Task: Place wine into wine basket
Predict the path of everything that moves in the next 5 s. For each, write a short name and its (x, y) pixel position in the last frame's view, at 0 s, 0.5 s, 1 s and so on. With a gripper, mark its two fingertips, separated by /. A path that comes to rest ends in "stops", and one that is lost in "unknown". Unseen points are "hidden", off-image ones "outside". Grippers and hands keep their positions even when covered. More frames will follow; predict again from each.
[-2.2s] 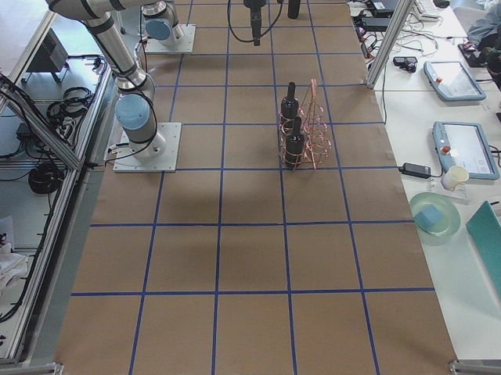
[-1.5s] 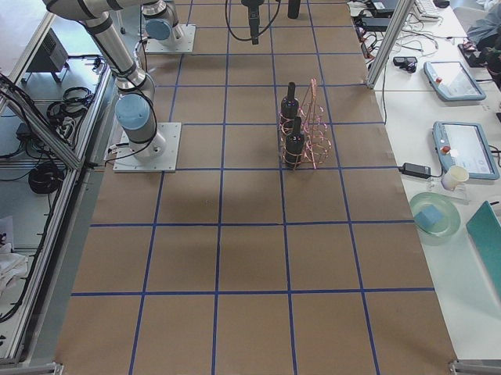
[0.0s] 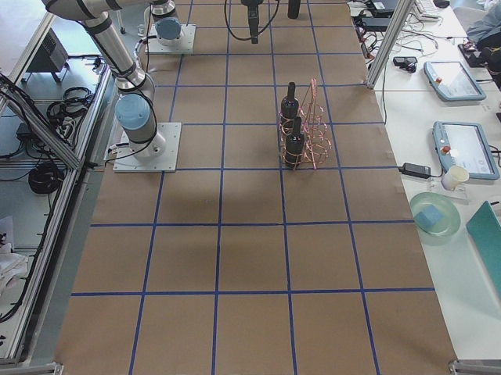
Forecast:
dark wine bottle: (294, 2) (294, 2) (294, 2) (294, 2) (294, 2) (294, 2) (294, 2) (294, 2) (293, 1) (289, 5) (280, 20)

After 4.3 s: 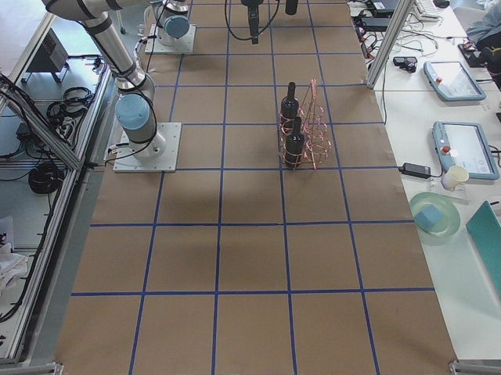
dark wine bottle: (292, 0) (283, 15) (274, 30) (266, 42) (262, 45) (258, 48) (256, 49) (256, 50) stops
robot's left gripper: outside outside (282, 7)/(283, 10) (268, 22)/(268, 25) (262, 26)/(262, 30) (262, 28)/(262, 31) (260, 29)/(261, 33) (260, 30)/(261, 33) (260, 30)/(261, 34) (260, 19)/(262, 29) outside/(266, 4)

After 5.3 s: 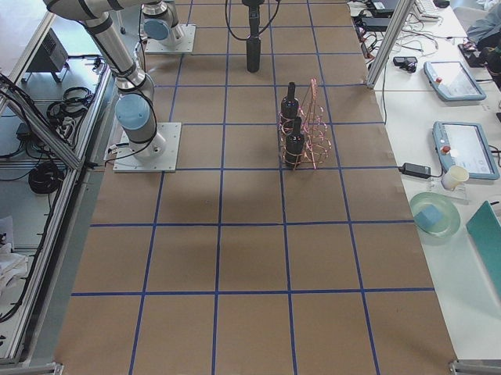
robot's right gripper: (256, 30)/(256, 45) (262, 31)/(261, 45) (266, 23)/(263, 36) (262, 15)/(257, 27) (261, 20)/(256, 32) (260, 27)/(257, 35) (260, 30)/(259, 34) (260, 31)/(260, 32) (260, 25)/(257, 34) (253, 27)/(251, 36) (252, 30)/(251, 34)

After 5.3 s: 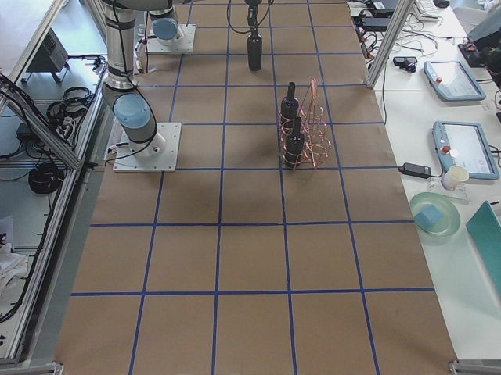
dark wine bottle: (254, 49) (258, 63) (261, 76) (263, 88) (269, 96) (281, 98) (290, 102) (294, 107) (295, 110) (295, 114) (296, 119)
robot's right gripper: (253, 29)/(252, 33) (254, 27)/(253, 32) (263, 47)/(263, 51) (264, 61)/(264, 66) (268, 65)/(269, 70) (280, 67)/(281, 73) (291, 75)/(292, 81) (295, 78)/(296, 84) (296, 83)/(297, 89) (296, 87)/(297, 93) (296, 94)/(297, 100)

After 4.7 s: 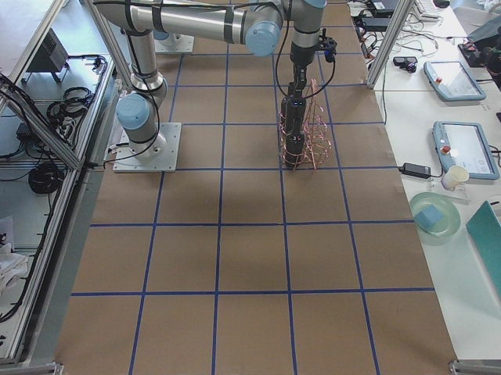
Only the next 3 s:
dark wine bottle: (295, 116) (296, 123) (297, 127) stops
robot's right gripper: (296, 89)/(296, 96) (297, 97)/(298, 103) (298, 103)/(299, 109) (297, 104)/(298, 111) (288, 81)/(290, 97) (262, 50)/(262, 66) (257, 42)/(255, 58)

